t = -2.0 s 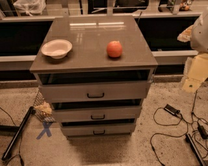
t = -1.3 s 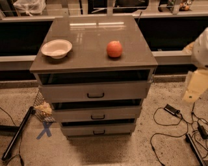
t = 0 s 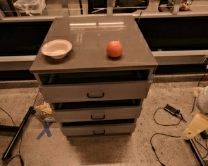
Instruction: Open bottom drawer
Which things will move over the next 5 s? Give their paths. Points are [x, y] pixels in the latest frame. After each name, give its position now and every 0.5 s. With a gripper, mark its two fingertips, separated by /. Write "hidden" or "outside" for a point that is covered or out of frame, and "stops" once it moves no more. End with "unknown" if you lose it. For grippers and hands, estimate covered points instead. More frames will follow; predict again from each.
robot gripper with beige fingers: [194, 89]/[184, 138] [184, 108]/[175, 150] [174, 116]/[166, 156] [157, 119]/[153, 159] [135, 126]/[136, 165] [129, 127]/[132, 165] [122, 124]/[124, 160] [115, 124]/[116, 158] [114, 125]/[115, 159] [116, 122]/[117, 153] [118, 121]/[119, 152]

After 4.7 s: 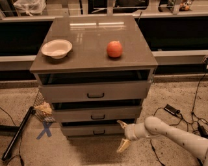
robot gripper with beige fingers: [117, 121]/[118, 152] [118, 121]/[119, 152] [117, 122]/[119, 152] [116, 123]/[118, 153] [116, 123]/[118, 151] [117, 121]/[118, 149] [119, 120]/[118, 145] [120, 120]/[118, 142] [117, 120]/[117, 140] [116, 122]/[116, 138] [116, 123]/[116, 136]

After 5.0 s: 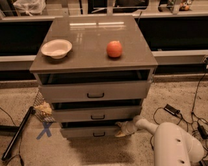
grey drawer with black handle: [98, 129] [98, 130] [98, 130] [98, 130] [98, 130] [98, 130] [98, 130] [98, 132] [98, 135] stops
robot gripper with beige fingers: [116, 123]/[116, 136] [117, 122]/[117, 140] [117, 120]/[118, 145] [118, 120]/[120, 146] [117, 123]/[120, 147] [117, 125]/[120, 145] [117, 126]/[120, 143] [119, 130]/[120, 141] [120, 135]/[121, 142] [120, 134]/[122, 146] [121, 128]/[125, 153]

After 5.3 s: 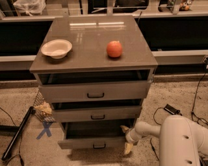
grey drawer with black handle: [98, 135] [98, 135] [98, 135] [99, 135] [99, 137] [99, 139] stops
robot gripper with beige fingers: [121, 126]/[126, 154] [120, 126]/[124, 152] [120, 129]/[123, 150] [120, 134]/[123, 149] [123, 138]/[125, 151] [124, 144]/[127, 157] [123, 141]/[132, 165] [123, 139]/[134, 165] [123, 139]/[134, 165] [122, 140]/[133, 165] [121, 142]/[132, 165]

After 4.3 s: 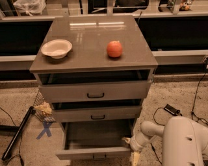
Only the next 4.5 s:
grey drawer with black handle: [99, 140] [99, 140] [99, 140] [99, 140] [99, 142] [99, 143] [99, 144] [99, 146] stops
robot gripper with beige fingers: [122, 139]/[134, 165] [121, 141]/[132, 165] [120, 144]/[130, 165] [120, 147]/[129, 165] [120, 148]/[127, 165] [120, 150]/[125, 164] [122, 153]/[128, 164] [125, 157]/[133, 165] [128, 151]/[139, 165] [130, 143]/[143, 165]

